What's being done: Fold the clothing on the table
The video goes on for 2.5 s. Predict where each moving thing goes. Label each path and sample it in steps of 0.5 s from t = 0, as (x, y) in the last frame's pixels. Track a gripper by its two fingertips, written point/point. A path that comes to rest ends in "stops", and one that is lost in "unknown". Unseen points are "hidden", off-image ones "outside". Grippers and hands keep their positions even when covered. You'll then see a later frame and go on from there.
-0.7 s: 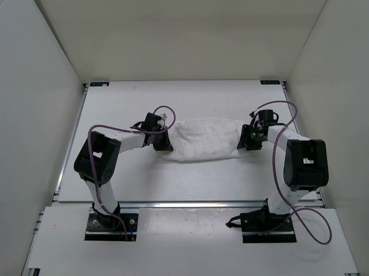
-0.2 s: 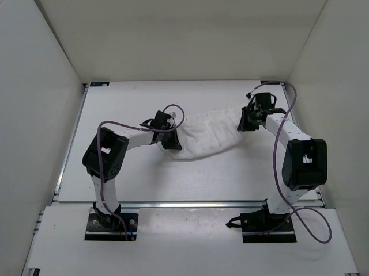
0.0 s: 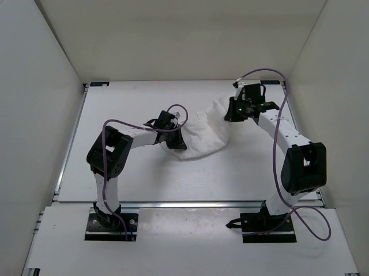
white garment: (202, 132) (195, 134) (191, 135) stops
robot's left gripper: (186, 148)/(186, 148) (189, 145)/(189, 145) (170, 134)/(170, 134) (183, 125)/(183, 125) (183, 155)/(183, 155) (163, 142)/(173, 136)
robot's right gripper: (225, 119)/(226, 119) (190, 141)/(191, 141) (193, 117)/(204, 117) (200, 135)/(201, 135) (200, 145)/(201, 145) (205, 130)/(219, 131)

